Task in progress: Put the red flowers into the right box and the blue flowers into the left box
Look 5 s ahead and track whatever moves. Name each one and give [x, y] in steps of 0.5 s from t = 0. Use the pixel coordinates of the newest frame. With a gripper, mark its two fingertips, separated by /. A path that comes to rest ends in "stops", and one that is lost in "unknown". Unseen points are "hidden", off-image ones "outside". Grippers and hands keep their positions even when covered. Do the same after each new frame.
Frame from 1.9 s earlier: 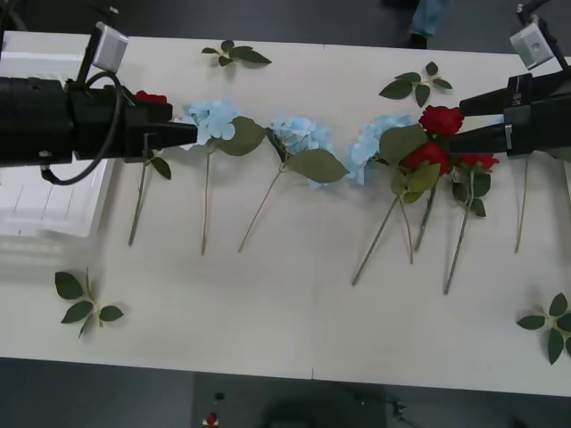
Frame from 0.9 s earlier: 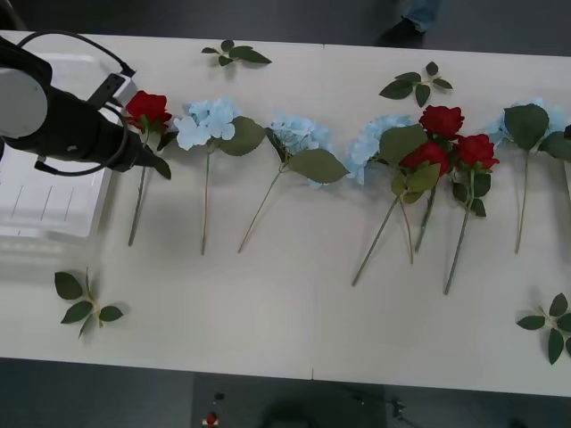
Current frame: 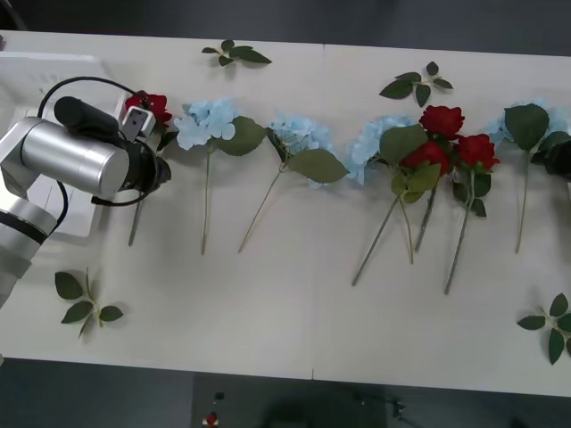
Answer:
red rose: [147, 160] [147, 160] [147, 160] [147, 147] [127, 103] [229, 40] [267, 40] [304, 33] [339, 22] [365, 21] [381, 18]
blue hydrangea: [528, 160] [526, 160] [526, 160] [526, 160] [531, 158] [530, 140] [527, 146] stops
robot's left gripper: [164, 176]/[127, 164] [161, 194]/[125, 182] [156, 195]/[143, 192] [138, 178]/[138, 178] [127, 143]/[127, 143] [231, 73]/[231, 73] [268, 81]/[267, 81] [311, 57]/[310, 57] [351, 39]/[351, 39] [362, 16]/[362, 16] [386, 37]/[386, 37]
robot's right gripper: [537, 160]/outside [518, 154]/[560, 172] [507, 161]/[546, 179] [524, 165]/[531, 169] [530, 167]/[530, 168] [530, 145]/[530, 145] [528, 132]/[546, 141] [504, 108]/[545, 120] [497, 99]/[541, 97] [461, 137]/[490, 115] [426, 111]/[444, 84]

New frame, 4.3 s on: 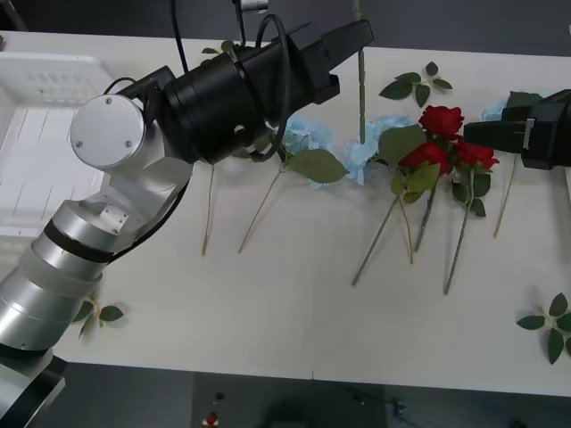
red rose: [359, 22] [375, 19] [391, 16] [404, 13] [402, 13] [401, 13] [467, 13] [519, 13] hidden hidden hidden
robot's left gripper: [367, 24]/[367, 24] [377, 27]/[376, 27] [415, 30]/[415, 30] [413, 35]/[413, 35] [414, 33]/[414, 33] [413, 33]/[411, 34] [356, 50]/[334, 57] [231, 112]/[216, 115] [202, 124]/[183, 119] [203, 147]/[177, 153] [237, 151]/[208, 146]
robot's right gripper: [468, 129]/[502, 115] [445, 126]/[469, 98] [398, 113]/[411, 87] [359, 123]/[371, 100] [355, 114]/[361, 102] [353, 111]/[353, 111] [362, 99]/[362, 99] [495, 77]/[496, 77] outside outside outside

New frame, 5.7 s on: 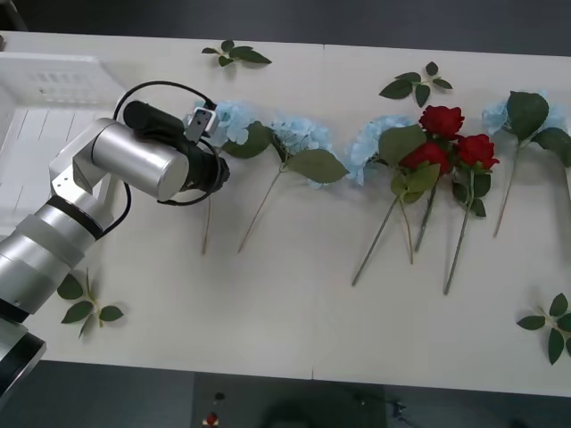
blue hydrangea: [219, 162] [218, 152] [218, 142] [171, 109] [52, 53] [19, 116] [34, 166] stops
blue hydrangea: [525, 149] [525, 149] [525, 149] [525, 149] [525, 149] [525, 149] [525, 149] [525, 149] [525, 148] [527, 137] [539, 93]
robot's left gripper: [226, 174]/[197, 164] [232, 164]/[204, 154] [220, 164]/[216, 163] [188, 128]/[188, 128] [28, 64]/[27, 64] outside [37, 100]/outside [189, 126]/[147, 107] [268, 175]/[231, 148] [286, 198]/[252, 168] [279, 208]/[254, 185]
robot's right gripper: outside outside [528, 136]/outside [507, 135]/[550, 151] [512, 146]/[550, 169] [483, 152]/[520, 172] [487, 145]/[526, 163] [501, 158]/[529, 167] [515, 163]/[515, 163] [509, 156]/[509, 157] [532, 81]/[533, 81]

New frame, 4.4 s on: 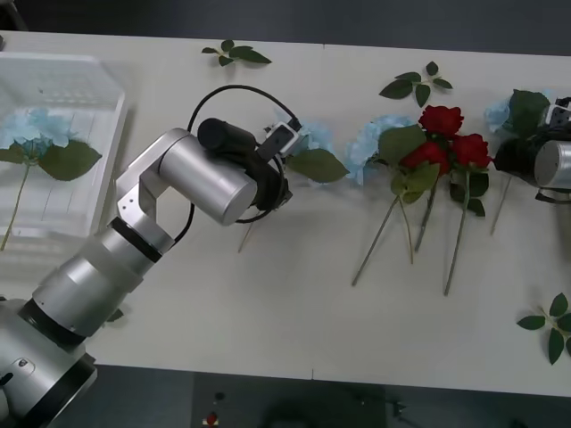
blue hydrangea: [525, 146] [537, 102] [538, 67] [497, 71] [445, 82] [390, 95] [349, 82] [319, 67] stops
robot's left gripper: [288, 194]/[254, 164] [278, 206]/[253, 183] [281, 197]/[262, 179] [269, 188]/[269, 188] [268, 177]/[240, 154] [249, 160]/[208, 141] [313, 111]/[275, 98] [317, 157]/[282, 127] [328, 190]/[297, 149] [356, 169]/[322, 132] [339, 152]/[333, 147]
robot's right gripper: [512, 161]/[513, 161] [530, 92]/[530, 92] [554, 74]/[554, 74] [508, 75]/[508, 75] [458, 91]/[458, 91] [392, 125]/[392, 125] [327, 99]/[327, 99] [315, 93]/[315, 92] stops

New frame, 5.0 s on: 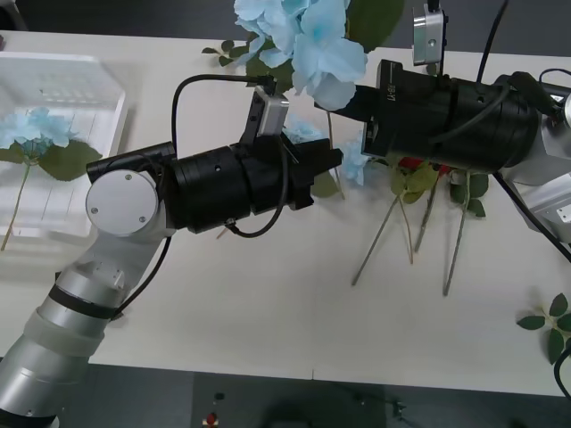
blue hydrangea: [319, 66] [320, 69] [321, 66] [305, 58] [203, 47] [22, 40] hidden [13, 125] stops
robot's left gripper: [339, 152]/[333, 147] [349, 158]/[331, 138] [351, 143]/[351, 143] [349, 144]/[349, 144] [235, 123]/[235, 123] [59, 115]/[59, 115] outside outside [128, 119]/[105, 103] [229, 151]/[200, 124] [283, 188]/[253, 158]
robot's right gripper: [315, 90]/[315, 89] [315, 90]/[315, 89] [315, 90]/[315, 90] [312, 101]/[318, 80] [308, 112]/[321, 71] [335, 103]/[355, 88] [431, 129]/[467, 143] [492, 161]/[534, 180] [462, 178]/[503, 191] [441, 182]/[481, 191] [445, 193]/[478, 198]

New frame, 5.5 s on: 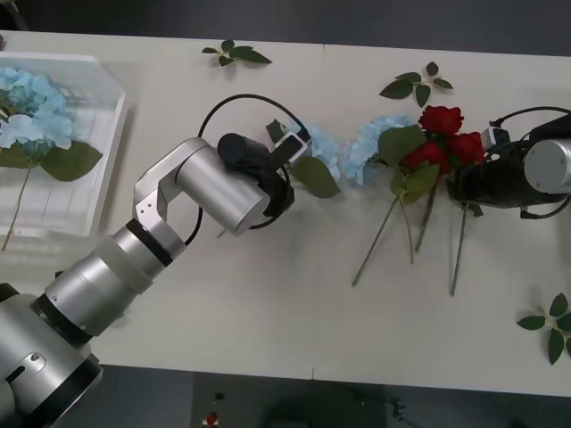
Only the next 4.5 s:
blue hydrangea: [290, 171] [290, 171] [290, 171] [284, 159] hidden hidden [13, 147] stops
red rose: [465, 202] [522, 171] hidden hidden hidden hidden hidden hidden hidden hidden
robot's left gripper: [291, 198]/[261, 168] [278, 203]/[255, 181] [272, 195]/[264, 188] [263, 178]/[263, 178] [113, 53]/[113, 53] outside outside [43, 108]/outside [201, 147]/[181, 138] [228, 186]/[217, 143]
robot's right gripper: [461, 193]/[462, 193] [516, 163]/[516, 163] outside outside outside outside [489, 144]/[536, 169] [477, 145]/[522, 168] [450, 142]/[495, 157] [426, 150]/[469, 164]

